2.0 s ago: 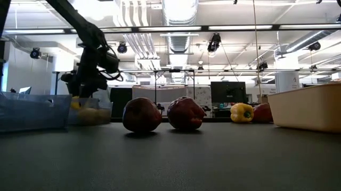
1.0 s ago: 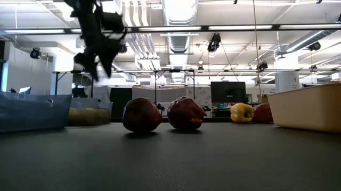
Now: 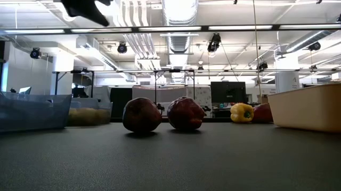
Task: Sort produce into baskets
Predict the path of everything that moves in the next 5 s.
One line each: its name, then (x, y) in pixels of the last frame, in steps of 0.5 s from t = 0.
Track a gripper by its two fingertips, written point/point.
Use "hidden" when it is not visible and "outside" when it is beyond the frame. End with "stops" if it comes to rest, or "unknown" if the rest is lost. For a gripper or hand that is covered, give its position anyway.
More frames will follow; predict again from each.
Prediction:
yellow potato: hidden hidden hidden hidden hidden hidden (314, 28) (257, 60) (199, 92) hidden hidden
left gripper: (108, 25)/(110, 5) (94, 28)/(95, 11) (95, 31)/(96, 14) (95, 31)/(98, 14) (97, 28)/(99, 10) (99, 23)/(102, 5) (101, 18)/(104, 0) (106, 28)/(112, 8) (111, 38)/(120, 17) (122, 52)/(133, 31) (140, 64)/(145, 50)
right gripper: outside outside outside outside outside outside (305, 38)/(319, 38) (250, 67)/(261, 68) (195, 97)/(203, 98) (171, 106)/(181, 110) (176, 74)/(187, 80)

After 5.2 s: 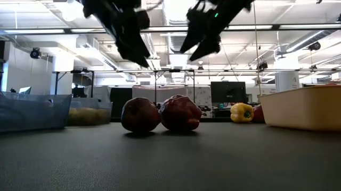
yellow potato: hidden hidden hidden hidden (114, 83) (96, 94) (83, 109) (86, 114) stops
wrinkled red apple: (180, 114) (180, 114) (180, 114) (180, 114) (180, 114) (180, 114) (180, 114) (180, 114) (183, 114) (187, 101) (252, 62)
left gripper: (148, 67)/(150, 57) (171, 93)/(175, 90) (172, 103)/(177, 101) (168, 108)/(173, 108) (122, 92)/(126, 94) (91, 96)/(99, 98) (76, 101)/(91, 102) (84, 90)/(97, 92) (89, 91)/(101, 91) (105, 65)/(115, 59) (118, 51)/(122, 38)
right gripper: (181, 53)/(190, 60) (205, 23)/(218, 37) (210, 21)/(224, 35) (210, 26)/(225, 39) (196, 29)/(210, 39) (182, 44)/(196, 54) (172, 70)/(189, 78) (168, 84)/(193, 92) (166, 116)/(199, 114) (168, 108)/(199, 105) (236, 74)/(262, 67)

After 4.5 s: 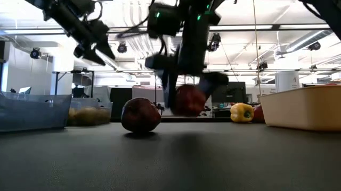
wrinkled red apple: (187, 101) (252, 62) (285, 86) hidden hidden hidden hidden hidden hidden hidden hidden
dark red apple: (141, 115) (141, 115) (141, 115) (141, 115) (141, 115) (144, 115) (151, 114) (159, 113) (174, 104) (191, 92) hidden
left gripper: (105, 65)/(115, 59) (118, 51)/(122, 38) (131, 30)/(128, 11) (135, 20)/(124, 0) (128, 31)/(122, 10) (122, 63)/(123, 44) (130, 99)/(132, 92) (138, 120)/(141, 121) (135, 109)/(138, 110) (124, 90)/(127, 89) (128, 73)/(133, 69)
right gripper: (168, 108)/(199, 105) (236, 74)/(262, 67) (269, 96)/(297, 93) (269, 106)/(298, 102) (235, 67)/(253, 69) (193, 47)/(203, 58) (170, 88)/(178, 93) (160, 114)/(162, 114) (174, 109)/(175, 108) (201, 93)/(209, 93) (240, 77)/(252, 81)

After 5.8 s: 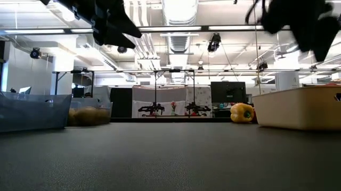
dark red apple: hidden hidden hidden hidden (291, 44) (303, 85) hidden hidden hidden hidden hidden
red and yellow apple: (263, 113) (263, 113) (263, 113) (263, 113) (263, 113) (263, 113) (263, 113) (263, 113) (263, 113) (260, 113) (258, 104)
left gripper: (135, 47)/(141, 37) (143, 53)/(151, 41) (149, 56)/(158, 44) (151, 52)/(158, 38) (146, 42)/(152, 26) (134, 40)/(139, 21) (130, 34)/(133, 15) (121, 33)/(123, 14) (117, 39)/(121, 25) (124, 44)/(129, 30) (128, 43)/(133, 28)
right gripper: (303, 52)/(320, 62) outside outside outside (297, 53)/(301, 48) (297, 91)/(307, 89) (261, 68)/(281, 67) (249, 83)/(264, 80) (246, 103)/(260, 103) (248, 112)/(262, 112) (250, 105)/(264, 106)

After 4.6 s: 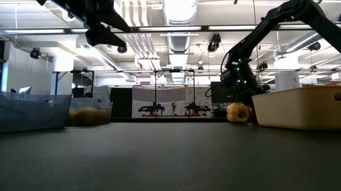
red and yellow apple: (259, 112) (258, 102) (257, 73) (279, 71) (280, 95) (273, 95) stops
beige plastic basket: (299, 108) (299, 108) (299, 108) (299, 108) (295, 108) stops
left gripper: (126, 45)/(131, 31) (129, 42)/(134, 27) (138, 30)/(140, 12) (140, 12)/(136, 0) (136, 13)/(133, 0) (133, 11)/(129, 0) (109, 8)/(107, 0) outside outside outside outside
right gripper: (248, 114)/(263, 114) (250, 103)/(264, 104) (251, 73)/(263, 74) (277, 73)/(283, 72) (275, 98)/(285, 95) (266, 94)/(282, 90) (233, 59)/(247, 65) (223, 43)/(235, 50) (229, 21)/(247, 37) (229, 25)/(248, 41) (229, 29)/(249, 44)

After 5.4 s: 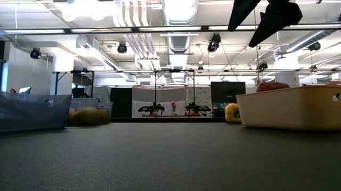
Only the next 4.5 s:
red apple with stem: hidden (68, 60) (149, 84) (185, 105) (179, 114) (171, 115) (179, 96) (193, 64) (249, 59) (287, 75)
left gripper: outside (78, 66)/(51, 71) (148, 89)/(147, 92) (163, 108)/(168, 106) (139, 103)/(144, 102) (109, 102)/(114, 97) (105, 102)/(111, 92) (114, 94)/(121, 85) (125, 87)/(133, 76) (130, 84)/(137, 74)
right gripper: (230, 32)/(250, 47) (260, 5)/(268, 33) outside (252, 67)/(258, 64) (213, 69)/(218, 67) (176, 85)/(182, 84) (178, 84)/(183, 81) (193, 65)/(198, 62) (249, 65)/(256, 63) (268, 59)/(281, 63)

